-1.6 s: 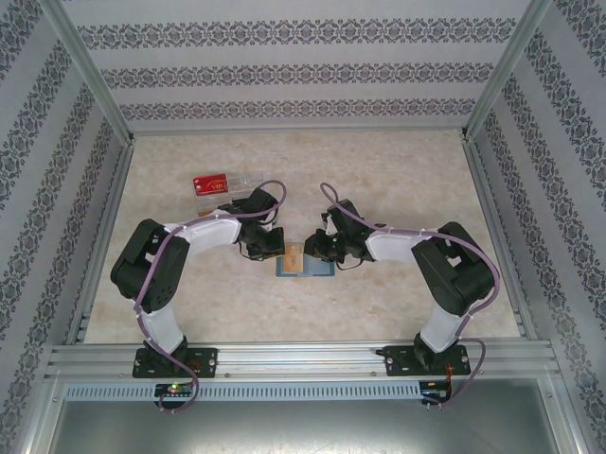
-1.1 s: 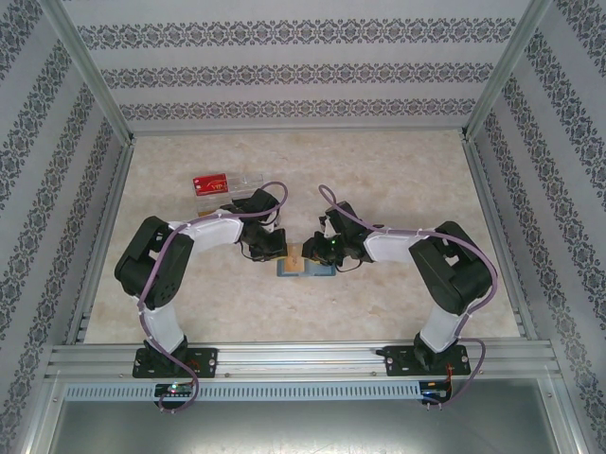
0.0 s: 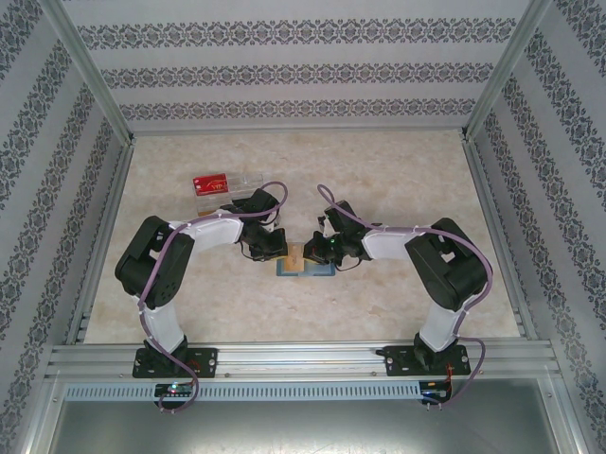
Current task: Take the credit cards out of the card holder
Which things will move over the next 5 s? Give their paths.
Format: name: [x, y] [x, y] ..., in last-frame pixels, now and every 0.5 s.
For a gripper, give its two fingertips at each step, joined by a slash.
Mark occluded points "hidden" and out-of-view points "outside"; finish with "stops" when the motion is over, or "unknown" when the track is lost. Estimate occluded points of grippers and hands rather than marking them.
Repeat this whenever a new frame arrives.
orange credit card: [294, 257] [297, 257] [300, 257] [302, 256] [303, 256] [303, 256] [303, 255] [314, 253] [307, 234] [302, 225] [300, 223]
robot's left gripper: [287, 258]/[288, 258] [284, 258]/[289, 257] [290, 253]/[290, 252] [284, 251]/[288, 250] [298, 255]/[298, 255] [298, 255]/[299, 255] [297, 255]/[299, 255] [289, 253]/[301, 250] [285, 239]/[303, 232] [300, 228]/[311, 220] [302, 223]/[302, 223]
robot's right gripper: [301, 255]/[302, 255] [311, 255]/[311, 255] [311, 255]/[311, 255] [311, 255]/[311, 255] [312, 255]/[312, 255] [308, 253]/[312, 255] [310, 254]/[310, 254] [321, 249]/[321, 249] [317, 231]/[317, 231] [313, 219]/[313, 219] [315, 219]/[318, 223]

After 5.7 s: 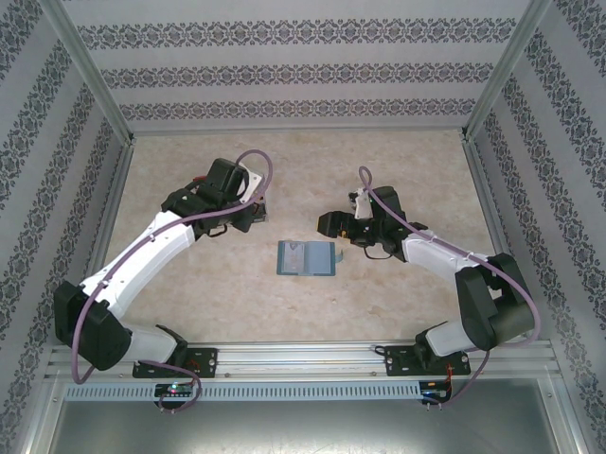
robot's left gripper: [251, 211]/[252, 212] [224, 213]/[224, 213] [222, 220]/[222, 220] [214, 210]/[214, 210] [216, 213]/[216, 213] [213, 211]/[213, 213] [213, 208]/[214, 216] [215, 179]/[221, 189] [203, 213]/[221, 214] [202, 240]/[225, 233] [233, 249]/[252, 237]
robot's right gripper: [317, 224]/[338, 231] [323, 223]/[345, 228] [327, 219]/[348, 224] [327, 220]/[347, 226] [327, 218]/[348, 225] [327, 216]/[348, 223] [328, 217]/[348, 224] [298, 237]/[324, 235] [286, 257]/[306, 256] [293, 256]/[305, 255] [299, 255]/[307, 256]

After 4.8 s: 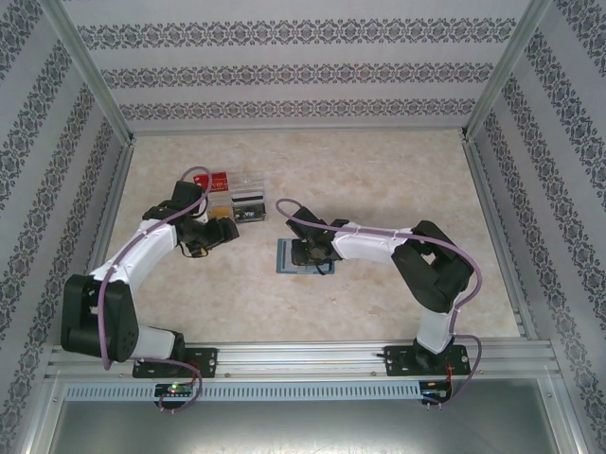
robot's left gripper: [215, 248]/[237, 237] [270, 257]/[282, 251] [290, 257]/[297, 254] [289, 257]/[296, 254] [290, 258]/[300, 254] [293, 258]/[302, 256] [294, 258]/[303, 256] [301, 260]/[309, 258] [289, 263]/[299, 260] [293, 269]/[302, 265] [294, 271]/[303, 267]
robot's right gripper: [297, 256]/[306, 256] [301, 256]/[309, 256] [303, 257]/[309, 257] [304, 257]/[309, 258] [306, 258]/[310, 258] [307, 258]/[311, 258] stops

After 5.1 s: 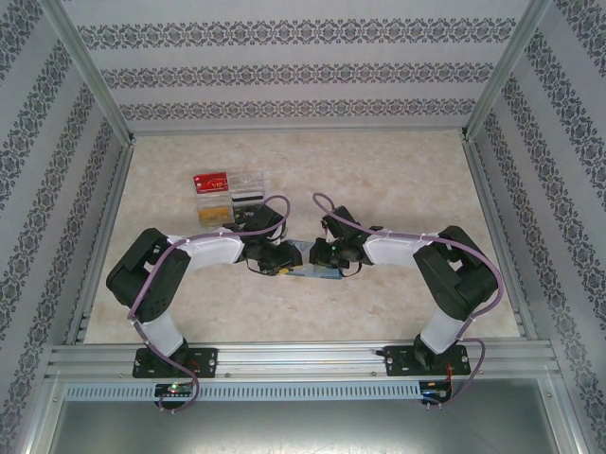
white card with black stripe: [304, 257] [306, 257] [312, 256] [320, 255] [329, 254] [329, 254] [329, 254] [329, 254] [328, 254] [321, 252] [316, 252]
robot's left gripper: [294, 271]/[303, 268] [296, 272]/[304, 269] [308, 261]/[316, 257] [324, 256]/[333, 251] [318, 257]/[328, 253] [319, 258]/[328, 255] [319, 259]/[327, 255] [320, 259]/[328, 255] [322, 258]/[326, 255] [318, 257]/[319, 257] [311, 255]/[311, 255]
robot's right gripper: [311, 258]/[314, 259] [310, 258]/[314, 259] [315, 244]/[323, 247] [335, 232]/[345, 237] [339, 242]/[344, 244] [335, 252]/[339, 253] [336, 254]/[340, 255] [335, 253]/[338, 254] [335, 253]/[337, 255] [334, 253]/[337, 255] [324, 245]/[330, 247]

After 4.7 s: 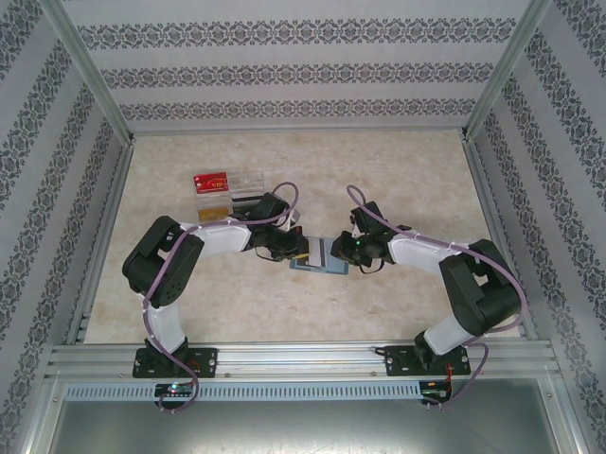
white card with black stripe: [316, 252] [315, 252] [310, 251] [296, 238] [259, 187] hidden hidden hidden hidden hidden hidden
robot's left gripper: [312, 255]/[312, 254] [311, 255]/[312, 255] [314, 256]/[317, 254] [301, 243]/[301, 243] [259, 192]/[259, 192] [244, 182]/[244, 182] [249, 193]/[249, 194] [246, 197]/[246, 197] [247, 199]/[247, 199] [248, 193]/[249, 194] [245, 188]/[246, 194]
robot's right gripper: [332, 251]/[338, 254] [323, 250]/[329, 252] [321, 253]/[325, 254] [320, 235]/[329, 238] [322, 210]/[348, 217] [333, 211]/[358, 218] stops

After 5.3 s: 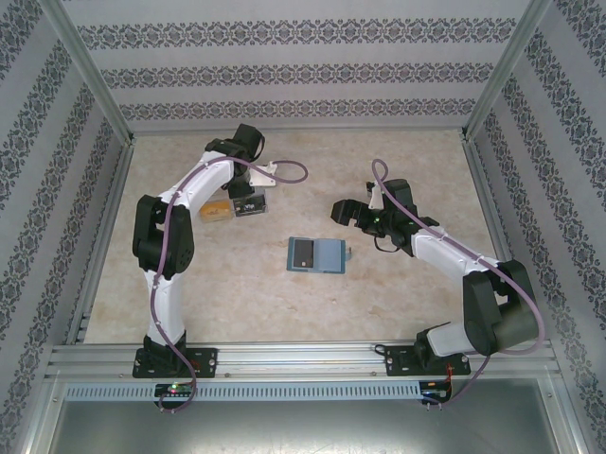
robot's left gripper: [245, 186]/[246, 193] [230, 163]/[241, 173] [208, 204]/[231, 205] [248, 230]/[267, 225] [287, 245]/[297, 241] [297, 247]/[302, 245] [296, 251]/[300, 250] stops
robot's right gripper: [333, 210]/[356, 218] [315, 221]/[341, 224] [304, 250]/[321, 251] [309, 251]/[315, 253] stops

